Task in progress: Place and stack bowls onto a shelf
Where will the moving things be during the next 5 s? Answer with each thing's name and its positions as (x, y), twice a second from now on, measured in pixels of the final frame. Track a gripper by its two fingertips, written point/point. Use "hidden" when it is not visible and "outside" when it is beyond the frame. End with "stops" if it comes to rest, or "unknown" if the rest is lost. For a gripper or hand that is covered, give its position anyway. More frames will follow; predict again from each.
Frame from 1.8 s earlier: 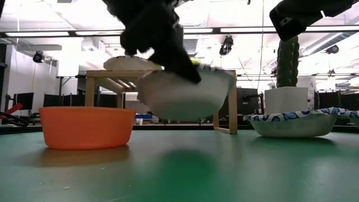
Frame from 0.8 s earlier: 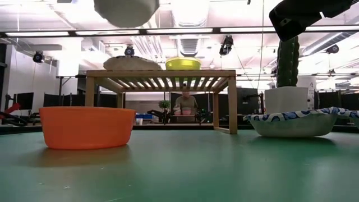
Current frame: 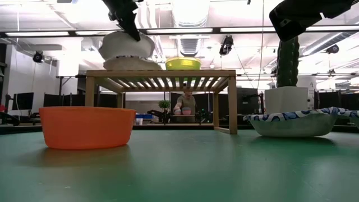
blue-patterned paper bowl: (127, 47) (129, 55) (131, 62) stops
pink plastic bowl: hidden hidden hidden hidden hidden hidden hidden hidden (110, 59) (153, 14) (176, 31)
robot's left gripper: (139, 40)/(139, 40) (142, 42)/(144, 42) (143, 25)/(145, 21) (114, 10)/outside (63, 61)/(54, 50) (74, 96)/(62, 97) (75, 120)/(65, 125) (69, 125)/(69, 125) (91, 51)/(91, 51) outside (183, 24)/(183, 24)
robot's right gripper: (277, 13)/(277, 13) (277, 15)/(277, 15) (277, 15)/(277, 15) (260, 25)/(260, 25) (257, 27)/(257, 27) (258, 27)/(258, 27) (258, 27)/(258, 28) (258, 28)/(258, 28) (260, 31)/(260, 31) stops

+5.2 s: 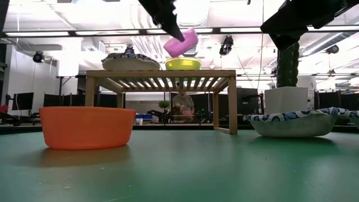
pink plastic bowl: (181, 43) (178, 51) (182, 59) stops
robot's left gripper: (183, 38)/(183, 38) (182, 45)/(182, 45) (177, 43)/(179, 44) (119, 32)/(114, 22) (93, 77)/(89, 76) (87, 84)/(80, 85) outside (82, 39)/(80, 39) (85, 34)/(83, 35) stops
robot's right gripper: (262, 30)/(262, 30) (262, 30)/(262, 30) (262, 30)/(262, 30) (262, 30)/(262, 30) (261, 30)/(261, 30) (251, 10)/(251, 11) (211, 2)/(211, 2) (242, 50)/(243, 51) (239, 96)/(252, 96) (242, 119)/(250, 117) (247, 122)/(247, 122)

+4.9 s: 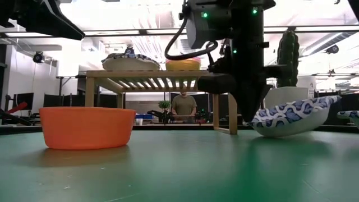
blue-patterned paper bowl: (293, 117) (290, 122) (287, 125) (283, 125) (205, 55) (156, 24) (140, 41) (135, 57) stops
robot's left gripper: (84, 36)/(82, 36) (84, 36)/(82, 37) (84, 36)/(82, 36) (85, 33)/(84, 34) (76, 11)/(73, 10) outside outside outside outside (43, 27)/(36, 14) (73, 84)/(70, 78)
robot's right gripper: (248, 122)/(248, 122) (236, 100)/(236, 100) (251, 118)/(263, 114) (249, 125)/(250, 125) (199, 41)/(199, 42) outside (142, 32)/(142, 32) (140, 37)/(142, 37) (144, 4)/(145, 6) outside outside

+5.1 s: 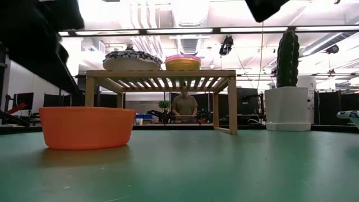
orange plastic bowl: (87, 127) (87, 127) (106, 99) (151, 29) (170, 18) (174, 42) (180, 55) (183, 58) stops
robot's left gripper: (78, 93)/(76, 90) (85, 117)/(84, 118) (86, 119)/(86, 119) (141, 11)/(141, 11) (157, 16)/(157, 16) (162, 40)/(162, 40) (169, 43)/(170, 42) (173, 33)/(175, 31) (166, 19)/(166, 17) outside outside
robot's right gripper: outside outside outside outside outside outside outside outside outside/(253, 2) (247, 5)/(245, 10) outside/(242, 14)

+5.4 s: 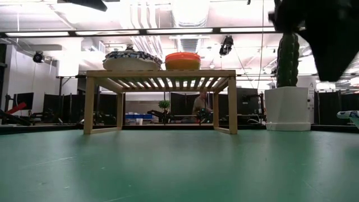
blue-patterned paper bowl: (353, 119) (344, 106) (334, 94) (324, 81) (206, 24) (152, 22) (143, 44) (139, 49) (135, 53) (132, 56) (132, 56)
robot's left gripper: (107, 8)/(107, 7) (105, 15)/(105, 14) (105, 15)/(105, 14) (99, 12)/(98, 11) (92, 17)/(91, 17) outside outside outside outside outside outside
robot's right gripper: (322, 83)/(331, 84) outside outside (304, 64)/(304, 64) outside (139, 1)/(139, 1) (141, 24)/(143, 23) (140, 32)/(142, 33) (137, 35)/(138, 35) (160, 13)/(160, 13) (214, 6)/(214, 6)

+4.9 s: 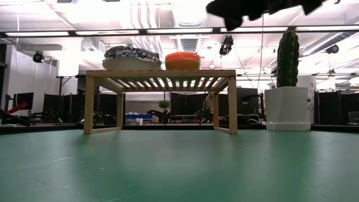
robot's left gripper: outside outside (92, 32)/(90, 30) (83, 35)/(82, 33) (85, 39)/(84, 36) (88, 46)/(86, 44) (88, 49)/(87, 47) stops
robot's right gripper: (205, 9)/(204, 10) (248, 4)/(247, 5) (264, 12)/(263, 13) (280, 23)/(278, 24) (282, 27)/(281, 27) (281, 31)/(280, 31) stops

